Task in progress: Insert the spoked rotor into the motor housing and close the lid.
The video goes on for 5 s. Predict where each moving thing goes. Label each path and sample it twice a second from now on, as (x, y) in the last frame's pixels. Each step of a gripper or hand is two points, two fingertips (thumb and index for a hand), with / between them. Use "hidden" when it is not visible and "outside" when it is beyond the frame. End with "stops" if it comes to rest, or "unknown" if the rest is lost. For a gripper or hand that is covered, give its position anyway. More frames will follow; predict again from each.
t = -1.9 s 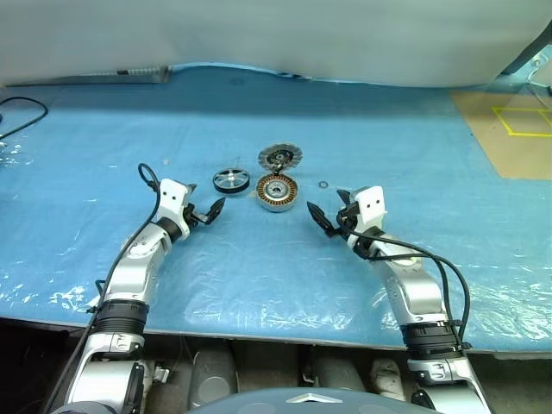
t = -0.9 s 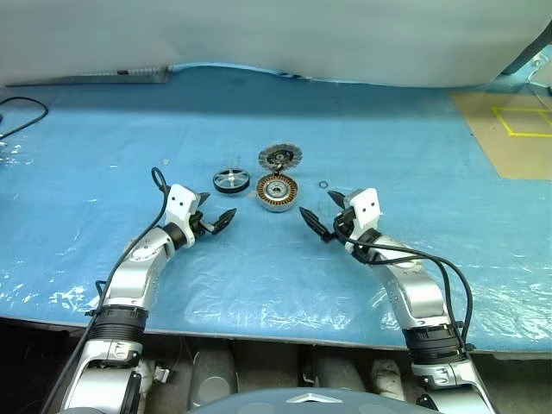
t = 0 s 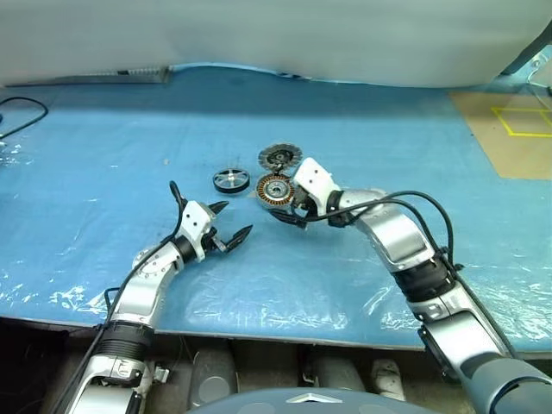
motor housing with copper coils: (277, 192) (278, 194) (281, 201) (284, 214) (285, 221) stops
round silver motor lid: (280, 157) (281, 159) (285, 167) (291, 180) stops
small metal washer: hidden (323, 185) (323, 185) (323, 185) hidden (323, 185) (323, 185) hidden hidden hidden (305, 212)
right gripper: (289, 185)/(268, 210) (279, 191)/(265, 217) (284, 202)/(274, 221) (285, 216)/(275, 233) (293, 201)/(272, 230) (335, 193)/(311, 217) (326, 185)/(307, 201) (312, 181)/(304, 194) (310, 189)/(308, 199) (320, 209)/(316, 218) (307, 207)/(302, 217)

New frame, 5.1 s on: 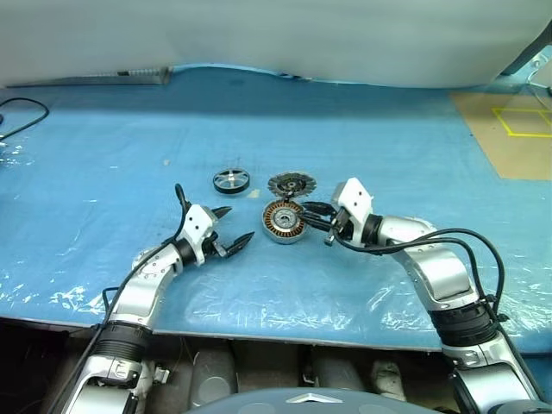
small metal washer: (299, 209) (275, 214) (277, 215) (284, 216) stops
left gripper: (233, 207)/(255, 232) (233, 210)/(255, 235) (245, 223)/(265, 253) stops
right gripper: (301, 204)/(297, 214) (276, 210)/(271, 218) (278, 210)/(273, 219) (284, 206)/(274, 220) (286, 211)/(282, 216) (283, 212)/(280, 216) (285, 209)/(283, 213) (286, 206)/(284, 210) (285, 208)/(283, 213) stops

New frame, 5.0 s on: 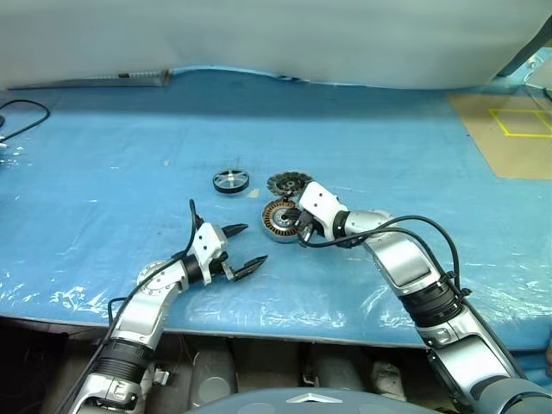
spoked rotor: (231, 180) (231, 180) (231, 180) (231, 180) (231, 180) (233, 180) (235, 180) (236, 181) (237, 182) (234, 185) (220, 194)
left gripper: (248, 225)/(268, 255) (249, 224)/(268, 254) (246, 219)/(266, 247) (232, 194)/(254, 220) (213, 166)/(237, 189) (214, 159)/(233, 177) (229, 164)/(241, 174) (233, 171)/(242, 180) (235, 174)/(241, 182) (232, 176)/(237, 186) (217, 183)/(220, 195)
right gripper: (284, 212)/(281, 216) (283, 212)/(280, 216) (284, 211)/(281, 216) (287, 212)/(285, 216) (291, 213)/(289, 216) (291, 210)/(289, 215) (294, 213)/(292, 216) (305, 213)/(302, 217) (309, 218)/(307, 222) (311, 219)/(309, 222) (319, 222)/(317, 225)
human hand: outside outside outside outside (540, 375)/(536, 361) (540, 379)/(537, 365) (540, 382)/(536, 368) (526, 387)/(526, 374) (522, 387)/(523, 376) (515, 385)/(519, 376) (517, 389)/(520, 379)

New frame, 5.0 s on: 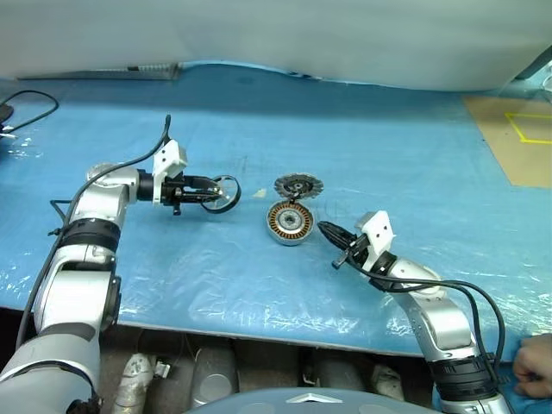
motor housing with copper coils: (290, 223) (290, 223) (290, 223) (290, 223) (290, 223) (289, 223) (287, 224) (285, 224) (283, 225) (279, 224) (278, 224)
round silver motor lid: (298, 185) (298, 185) (298, 185) (298, 185) (298, 185) (296, 186) (295, 187) (294, 187) (292, 189) (287, 188) (283, 192)
spoked rotor: (220, 194) (256, 202) (288, 204) (289, 207) (290, 210) (289, 214) (287, 219) (285, 221) (284, 222) (279, 222) (278, 222)
left gripper: (217, 183)/(220, 195) (255, 190)/(255, 203) (288, 192)/(287, 205) (289, 196)/(288, 209) (290, 199)/(289, 213) (289, 203)/(287, 218) (289, 206)/(287, 224) (291, 203)/(291, 231) (279, 221)/(278, 229) (268, 243)/(268, 246) (272, 237)/(273, 240)
right gripper: (319, 222)/(317, 225) (319, 231)/(317, 234) (319, 239)/(317, 242) (318, 240)/(316, 243) (316, 241)/(314, 244) (316, 240)/(314, 244) (316, 240)/(314, 243) (317, 239)/(315, 242) (320, 234)/(318, 237) (322, 188)/(320, 191) (292, 175)/(290, 179)
human hand: (517, 389)/(520, 379) (517, 389)/(520, 379) (517, 389)/(519, 378) (517, 389)/(519, 377) (517, 388)/(519, 377) (517, 388)/(519, 377) (517, 387)/(519, 377) (517, 387)/(519, 377) (516, 385)/(518, 375) (514, 376)/(514, 367) (515, 370)/(511, 361)

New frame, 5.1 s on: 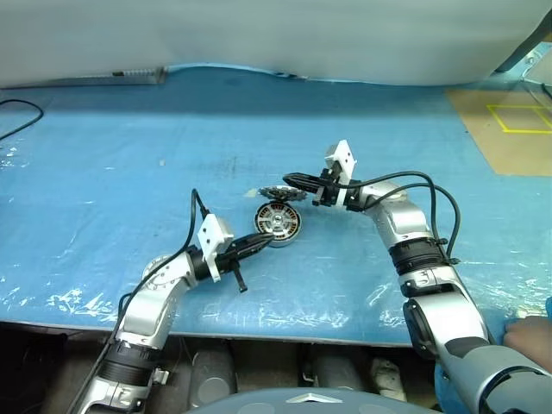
round silver motor lid: (282, 193) (280, 203) (278, 213) (278, 214) (286, 187) (287, 187) (288, 185) (285, 189) (275, 210) (274, 219) (274, 219)
left gripper: (273, 234)/(274, 237) (271, 238)/(271, 241) (264, 248)/(265, 251) (260, 254)/(261, 258) (260, 257)/(261, 261) (260, 257)/(261, 261) (260, 257)/(261, 260) (259, 255)/(260, 258) (254, 248)/(255, 251) stops
right gripper: (285, 175)/(283, 179) (294, 194)/(292, 197) (305, 211)/(303, 215) (320, 217)/(311, 227) (328, 211)/(310, 231) (320, 197)/(305, 214) (305, 177)/(297, 186) (288, 168)/(287, 171) (272, 201)/(270, 206) (267, 219)/(265, 223) (270, 212)/(264, 224)
human hand: (516, 369)/(511, 360) (433, 314)/(423, 302) (330, 248)/(313, 232) (279, 233)/(246, 202) (292, 175)/(265, 175) outside outside outside outside outside outside

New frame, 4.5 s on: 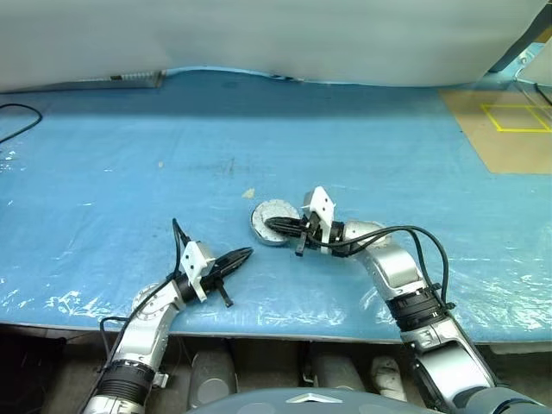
left gripper: (252, 248)/(253, 251) (252, 248)/(253, 251) (252, 248)/(253, 251) (250, 244)/(252, 247) (239, 227)/(241, 230) (228, 210)/(231, 212) (239, 207)/(242, 208) (249, 214)/(253, 216) (254, 212)/(258, 214) stops
right gripper: (267, 219)/(265, 223) (270, 212)/(264, 224) (274, 206)/(263, 224) (276, 202)/(262, 224) (274, 201)/(260, 224) (272, 200)/(257, 224) (271, 200)/(256, 224) (271, 200)/(256, 223) (273, 199)/(258, 223) (284, 202)/(263, 225) (301, 208)/(282, 212)

